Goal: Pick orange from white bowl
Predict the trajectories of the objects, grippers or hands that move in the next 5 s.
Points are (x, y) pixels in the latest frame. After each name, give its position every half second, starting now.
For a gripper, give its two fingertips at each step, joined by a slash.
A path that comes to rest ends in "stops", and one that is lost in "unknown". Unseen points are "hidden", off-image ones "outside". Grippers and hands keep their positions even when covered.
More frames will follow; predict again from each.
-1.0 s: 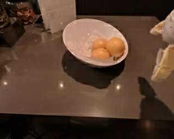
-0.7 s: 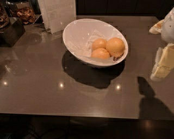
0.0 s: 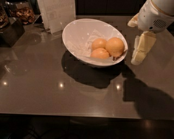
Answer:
large orange: (115, 47) (115, 47) (115, 47) (115, 47) (115, 47) (115, 47) (115, 48) (114, 49) (114, 49) (114, 46) (118, 44)
robot gripper: (129, 25)/(135, 63) (125, 23)/(131, 60) (116, 19)/(122, 52) (115, 20)/(121, 52) (113, 28)/(117, 57) (111, 34)/(116, 61) (110, 37)/(113, 59) (109, 40)/(111, 57) (109, 40)/(111, 57) (108, 37)/(111, 54) (111, 34)/(115, 53)

